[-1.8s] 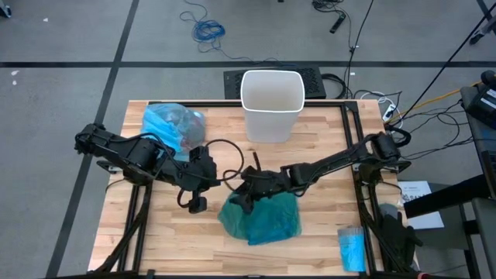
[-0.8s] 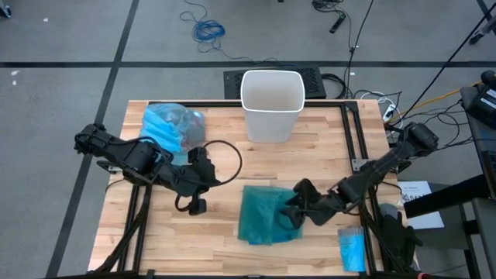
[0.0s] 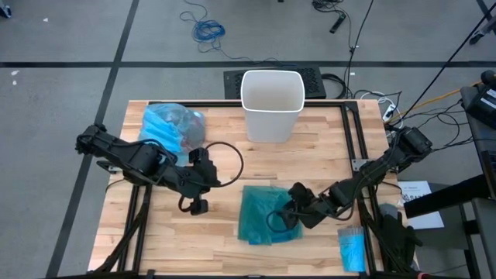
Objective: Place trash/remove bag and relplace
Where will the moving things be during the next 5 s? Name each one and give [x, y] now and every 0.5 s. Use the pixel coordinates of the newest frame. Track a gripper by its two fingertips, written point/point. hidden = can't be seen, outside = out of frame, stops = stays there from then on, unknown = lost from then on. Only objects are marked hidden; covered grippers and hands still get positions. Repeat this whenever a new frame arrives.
teal trash bag: [270, 215] [268, 214] [266, 213] [264, 208] [263, 205] stops
robot's right gripper: [277, 213]/[283, 207] [276, 220]/[281, 215] [252, 210]/[255, 207] [239, 178]/[243, 175] [238, 185]/[241, 181] [238, 190]/[240, 186] [262, 199]/[266, 194] [281, 207]/[286, 203] stops

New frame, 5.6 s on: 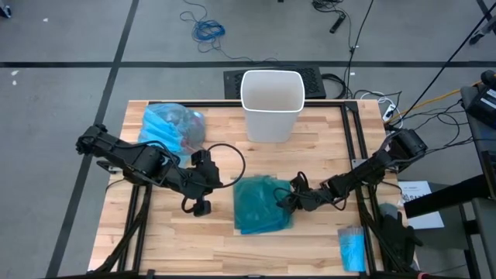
teal trash bag: [263, 205] [259, 199] [256, 192] [251, 182] [242, 179] [235, 177] [238, 180] [248, 188] [252, 191] [255, 194] [254, 196]
robot's left gripper: [223, 185]/[223, 185] [223, 184]/[223, 184] [223, 185]/[223, 185] [224, 191]/[224, 191] [222, 194]/[222, 194] [217, 191]/[217, 191] [205, 203]/[205, 203] [220, 221]/[220, 221] [224, 220]/[224, 220] [226, 222]/[226, 222] [230, 215]/[230, 215]
robot's right gripper: [276, 203]/[280, 201] [274, 201]/[274, 201] [251, 202]/[251, 202] [237, 176]/[237, 176] [236, 181]/[236, 181] [233, 176]/[233, 176] [251, 188]/[251, 188] [255, 194]/[255, 194] [255, 192]/[255, 192] [278, 215]/[278, 215] [284, 206]/[284, 206]

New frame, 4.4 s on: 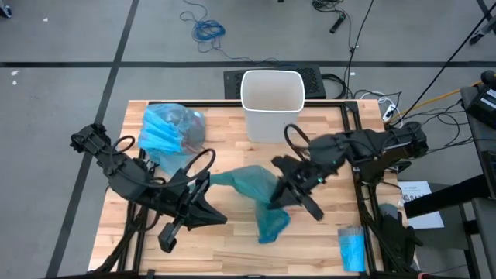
teal trash bag: [256, 194] [255, 195] [253, 197] [249, 196] [238, 195] [230, 196] stops
robot's left gripper: [226, 222]/[226, 222] [229, 217]/[229, 217] [231, 220]/[231, 220] [232, 233]/[232, 233] [232, 233]/[232, 233] [231, 235]/[231, 235] [238, 213]/[238, 213] [251, 159]/[251, 159] [260, 157]/[260, 157] [258, 162]/[258, 162] [257, 168]/[257, 168]
robot's right gripper: [268, 208]/[268, 208] [300, 209]/[300, 209] [236, 200]/[236, 200] [226, 201]/[226, 201] [231, 206]/[228, 198] [241, 205]/[239, 197] [259, 193]/[258, 188] [262, 192]/[260, 186] [264, 180]/[262, 175] [263, 134]/[261, 126] [266, 93]/[269, 86]

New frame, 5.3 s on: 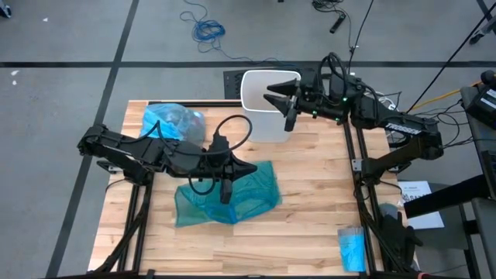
robot's left gripper: [257, 168]/[257, 168] [257, 168]/[257, 168] [257, 168]/[257, 168] [257, 168]/[257, 168] [257, 168]/[257, 168] [257, 168]/[257, 168] [257, 170]/[257, 170] [257, 169]/[257, 169] [257, 169]/[257, 169] [254, 170]/[254, 170] [240, 178]/[240, 178]
robot's right gripper: [265, 94]/[268, 88] [264, 95]/[267, 89] [264, 97]/[267, 91] [264, 98]/[267, 92] [263, 104]/[265, 97] [262, 115]/[263, 108] [266, 150]/[266, 142] [263, 153]/[264, 145] [264, 156]/[264, 148] [261, 178]/[261, 171] [260, 190]/[261, 184]

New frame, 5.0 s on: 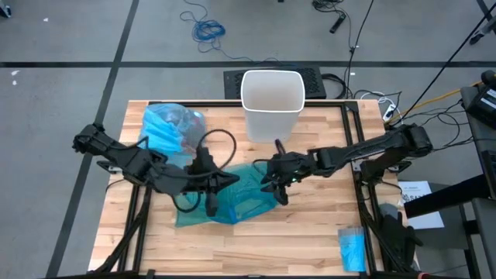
teal trash bag: [229, 196] [229, 196] [229, 195] [229, 195] [228, 195] [227, 196] [229, 199] [232, 200] [257, 174] [274, 153] [313, 129]
robot's left gripper: [240, 178]/[240, 178] [242, 184]/[242, 184] [242, 185]/[242, 185] [242, 185]/[242, 185] [242, 184]/[242, 184] [243, 182]/[243, 182] [243, 182]/[243, 182] [232, 172]/[232, 172] [231, 172]/[231, 172] [234, 158]/[234, 158] [247, 142]/[247, 143]
robot's right gripper: [260, 190]/[261, 184] [250, 203]/[250, 197] [251, 200]/[251, 193] [243, 198]/[242, 191] [245, 196]/[244, 190] [246, 197]/[245, 193] [245, 191]/[245, 191] [251, 177]/[251, 177] [259, 150]/[259, 150] [286, 121]/[286, 121] [349, 87]/[349, 87]

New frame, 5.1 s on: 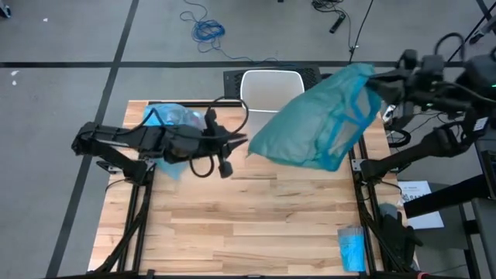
teal trash bag: [322, 124] [357, 99] [346, 112] [340, 121] [346, 113] [357, 108] [362, 110] [361, 117] [360, 124] [362, 122] [365, 120]
white plastic bin: [271, 105] [271, 105] [271, 105] [271, 105] [265, 104] [262, 124] [266, 142] [271, 150] [277, 157] stops
robot's left gripper: [247, 135]/[248, 138] [254, 114]/[257, 125] [258, 106]/[259, 117] [260, 103]/[261, 113] [258, 111]/[258, 111] [254, 125]/[254, 126] [256, 159]/[256, 160] [260, 163]/[260, 164] [269, 176]/[269, 177] [272, 171]/[271, 178] [271, 164]/[270, 172]
robot's right gripper: [358, 81]/[358, 81] [385, 60]/[385, 60] [376, 69]/[376, 69] [374, 71]/[374, 71] [379, 70]/[379, 70] [395, 61]/[395, 61] [400, 62]/[400, 62] [402, 61]/[402, 61] [411, 60]/[411, 60] [411, 59]/[411, 59] [422, 51]/[422, 51]

